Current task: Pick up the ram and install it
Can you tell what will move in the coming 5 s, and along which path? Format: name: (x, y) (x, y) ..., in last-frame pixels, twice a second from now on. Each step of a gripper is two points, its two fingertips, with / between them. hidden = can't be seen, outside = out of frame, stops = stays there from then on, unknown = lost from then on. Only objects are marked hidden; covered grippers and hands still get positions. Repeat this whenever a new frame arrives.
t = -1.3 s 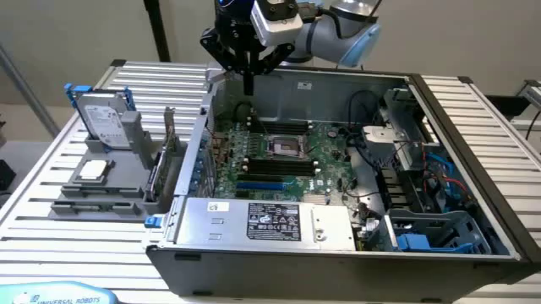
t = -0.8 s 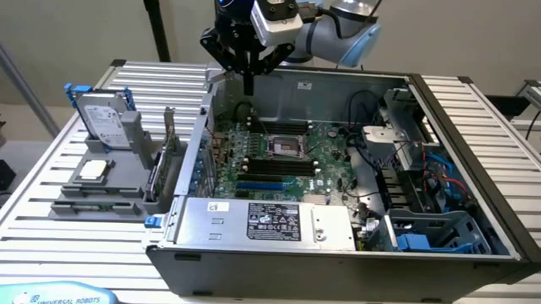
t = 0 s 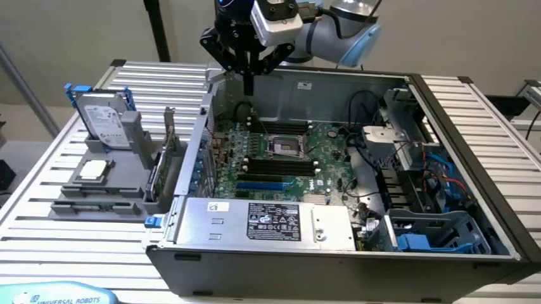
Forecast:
gripper: (250, 91)/(249, 91) (247, 92)/(247, 92) (236, 93)/(236, 93) (223, 94)/(223, 94) (208, 95)/(208, 95) (193, 96)/(193, 96) (178, 97)/(177, 97) (162, 98)/(162, 98) (147, 99)/(146, 99) (131, 99)/(131, 99) (116, 100)/(115, 100)

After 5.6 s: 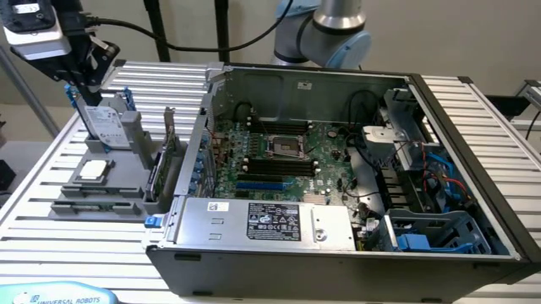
gripper: (97, 101)/(97, 101) (81, 102)/(81, 102) (66, 104)/(65, 104) (54, 105)/(54, 105) stops

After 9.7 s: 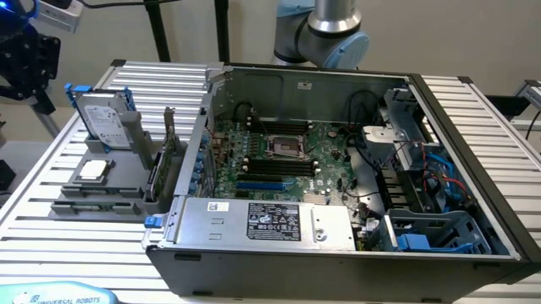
gripper: (47, 109)/(46, 110) (47, 111)/(47, 111) (47, 113)/(47, 114) (46, 118)/(46, 119) (46, 124)/(46, 124) (52, 130)/(51, 130) (58, 137)/(57, 137) (63, 143)/(60, 146) (68, 148)/(60, 158) (72, 155)/(64, 165) (74, 161)/(66, 171)

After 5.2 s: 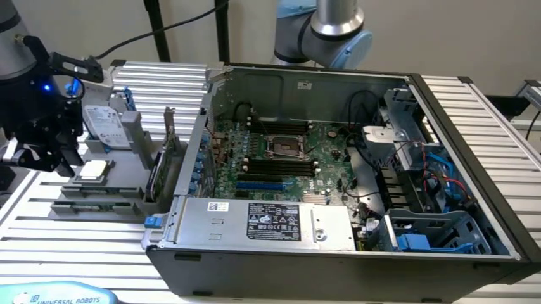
gripper: (75, 164)/(68, 174) (78, 170)/(70, 180) (80, 175)/(73, 185) (83, 179)/(76, 190) (85, 183)/(78, 193) (87, 186)/(80, 196) (90, 189)/(83, 199) (93, 189)/(87, 200) (96, 190)/(90, 200) (98, 193)/(92, 203) (99, 195)/(94, 205)

